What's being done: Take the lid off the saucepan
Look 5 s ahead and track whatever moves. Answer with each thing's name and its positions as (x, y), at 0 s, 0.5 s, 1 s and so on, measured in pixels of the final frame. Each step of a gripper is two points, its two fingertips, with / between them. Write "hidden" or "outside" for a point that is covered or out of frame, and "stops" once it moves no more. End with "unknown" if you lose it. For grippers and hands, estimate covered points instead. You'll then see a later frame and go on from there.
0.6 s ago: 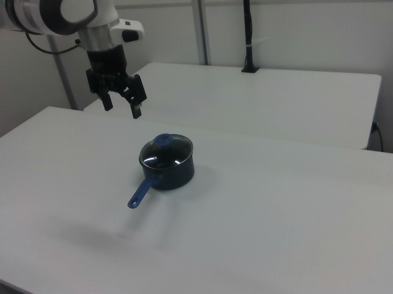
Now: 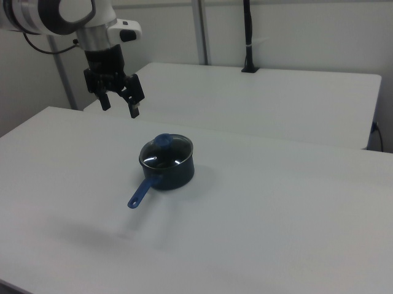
glass lid with blue knob: (166, 150) (166, 150) (166, 150) (165, 150) (164, 148) (163, 147) (163, 149) (165, 156) (167, 164) (176, 192) (189, 229)
gripper: (135, 116)/(109, 110) (135, 116)/(109, 110) (156, 120)/(134, 111) (169, 132)/(155, 117) (171, 142)/(158, 130) (171, 146)/(160, 137) (170, 146)/(161, 139) (167, 136)/(158, 130) (172, 146)/(156, 145) (201, 192)/(180, 192) (205, 222)/(185, 223)

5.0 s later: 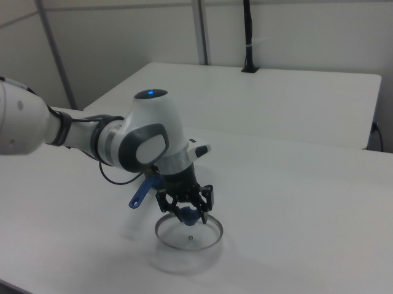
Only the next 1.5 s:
gripper: (205, 222)/(185, 222) (204, 223)/(181, 223) (215, 188)/(184, 188) (175, 131)/(144, 130)

